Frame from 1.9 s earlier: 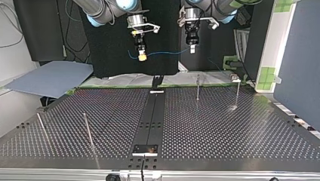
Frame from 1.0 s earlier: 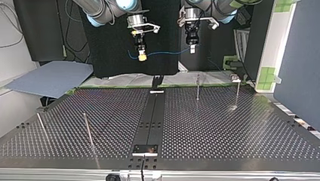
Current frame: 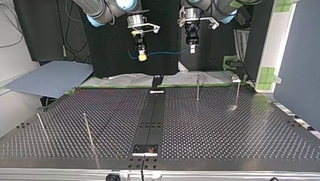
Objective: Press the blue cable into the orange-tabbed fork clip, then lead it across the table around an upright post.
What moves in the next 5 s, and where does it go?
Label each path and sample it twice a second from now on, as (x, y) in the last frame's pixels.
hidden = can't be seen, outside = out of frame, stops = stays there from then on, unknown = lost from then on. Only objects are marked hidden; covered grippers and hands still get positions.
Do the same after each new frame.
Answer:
blue cable: (175, 53) (175, 53) (175, 53) (175, 53) (175, 53) (175, 53) (175, 51) (176, 52) (176, 55) (179, 56) (183, 58)
robot's left gripper: (193, 52) (193, 52) (193, 52) (193, 52) (193, 52) (193, 52) (192, 51) (190, 46) (190, 49) (194, 56) (202, 56)
robot's right gripper: (143, 58) (143, 58) (143, 58) (143, 58) (143, 58) (143, 58) (143, 58) (144, 53) (144, 54) (151, 60) (155, 62)

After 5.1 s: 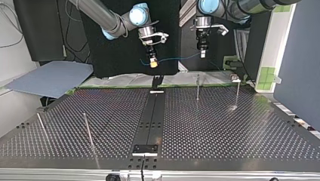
blue cable: (183, 58) (184, 61) (184, 69) (184, 70) (183, 72) (184, 72) (185, 72) (185, 72) (185, 72) (184, 74) (183, 75)
robot's left gripper: (204, 57) (209, 60) (206, 64) (205, 68) (204, 72) (207, 73) (208, 75) (209, 77) (208, 76) (209, 80) (209, 84)
robot's right gripper: (155, 64) (153, 66) (155, 70) (154, 74) (153, 76) (155, 76) (156, 76) (155, 76) (154, 76) (153, 77) (150, 79)

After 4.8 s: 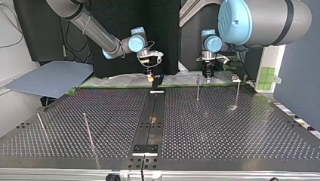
blue cable: (183, 74) (183, 75) (182, 75) (180, 76) (180, 78) (180, 80) stops
robot's left gripper: (209, 82) (211, 86) (214, 86) (214, 88) (214, 91) (215, 94) (217, 93) (215, 82) (211, 80) (204, 74) (204, 72)
robot's right gripper: (151, 78) (148, 78) (144, 82) (139, 88) (137, 90) (133, 92) (131, 93) (132, 92) stops

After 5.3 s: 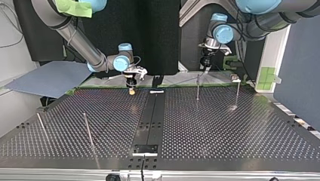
robot's left gripper: (204, 71) (204, 70) (202, 70) (202, 69) (196, 69) (193, 75) (190, 79) (189, 84) stops

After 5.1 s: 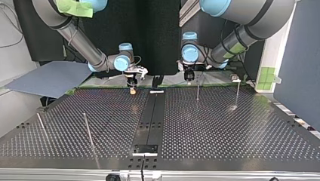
blue cable: (178, 83) (176, 87) (174, 93) (176, 103) (173, 124) (154, 128) (138, 130) (130, 126) (122, 121) (121, 123) (118, 132)
robot's left gripper: (189, 84) (185, 85) (186, 89) (190, 101) (193, 116) (190, 131) (165, 130) (144, 128) (127, 125) (120, 126) (112, 140)
robot's right gripper: (134, 90) (134, 95) (133, 101) (130, 109) (118, 127) (88, 140) (42, 150) (26, 141) (28, 137) (36, 127) (34, 122)

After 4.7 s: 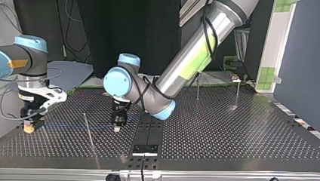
blue cable: (120, 125) (118, 134) (120, 133) (125, 125) (129, 117) (131, 114) (131, 113) (131, 113) (131, 113) (132, 110) (133, 107)
robot's left gripper: (117, 131) (106, 147) (105, 145) (110, 138) (115, 128) (117, 122) (119, 122) (120, 122) (122, 123) (123, 122) (126, 115)
robot's right gripper: (34, 125) (34, 122) (44, 120) (51, 116) (65, 110) (76, 99) (80, 88) (80, 81) (76, 74) (80, 69) (82, 72)

